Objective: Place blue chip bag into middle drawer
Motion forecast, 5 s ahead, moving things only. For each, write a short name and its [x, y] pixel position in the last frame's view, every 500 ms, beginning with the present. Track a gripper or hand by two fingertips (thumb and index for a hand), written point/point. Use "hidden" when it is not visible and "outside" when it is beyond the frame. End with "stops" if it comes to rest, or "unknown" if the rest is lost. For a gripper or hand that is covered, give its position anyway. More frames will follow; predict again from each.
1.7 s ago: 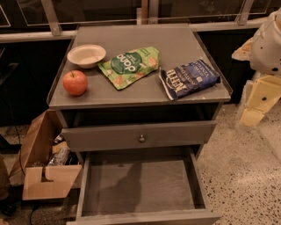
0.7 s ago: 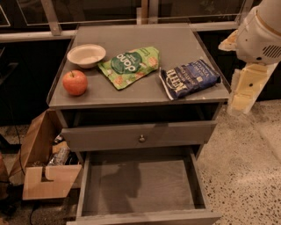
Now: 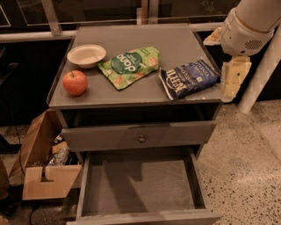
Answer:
blue chip bag: [189, 79] [189, 79] [189, 79] [189, 79] [189, 79] [189, 79] [189, 79] [189, 80] [191, 82] [193, 83] [196, 85]
robot gripper: [225, 101]/[204, 43] [224, 100]/[204, 44] [222, 94]/[202, 44] [219, 92]/[199, 43] [211, 89]/[191, 42] [203, 89]/[183, 45] [200, 96]/[180, 53] [198, 101]/[179, 62] [198, 100]/[181, 69] [198, 99]/[183, 74] [199, 97]/[185, 79]
human hand: outside [1, 143]/[6, 152] outside outside outside [3, 142]/[6, 154] [10, 149]/[12, 162] outside outside outside outside

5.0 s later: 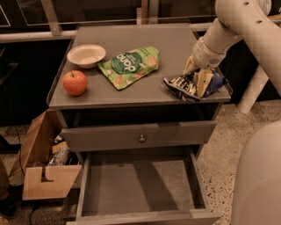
blue chip bag: [196, 85] [197, 72] [207, 63] [220, 56] [224, 54] [233, 51] [240, 67] [244, 82] [239, 92] [234, 104] [227, 120]
robot gripper: [199, 97]/[185, 79] [197, 81]/[189, 68] [203, 72]/[198, 60] [215, 66]/[211, 54] [218, 65]/[214, 52] [226, 63]/[222, 50] [232, 78]/[228, 65] [235, 92]/[231, 79] [229, 102]/[225, 89] [224, 114]/[220, 100] [218, 129]/[214, 115]

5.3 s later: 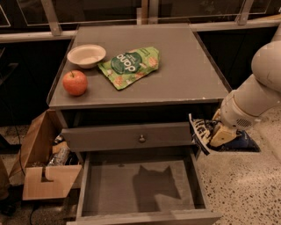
blue chip bag: [221, 137] [210, 147] [199, 158] [190, 167] [187, 172] [175, 180] [172, 183] [165, 185] [158, 185] [156, 186] [153, 187]
robot gripper: [212, 145]/[209, 131] [201, 156]/[199, 142] [191, 166]/[188, 152] [182, 175]/[180, 161] [178, 180]/[176, 167] [167, 188]/[166, 175] [164, 190]/[163, 178] [157, 192]/[156, 180] [150, 190]/[150, 178] [148, 190]/[148, 178] [145, 191]/[145, 179]

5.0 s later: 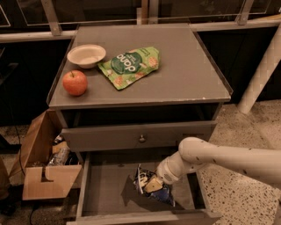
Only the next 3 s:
blue chip bag: [153, 187] [151, 188] [148, 190] [147, 191] stops
robot gripper: [145, 191]/[145, 179] [143, 191]/[143, 180] [141, 192]/[141, 181] [139, 193]/[139, 182] [139, 193]/[139, 182] [138, 194]/[139, 182] [137, 196]/[139, 180]

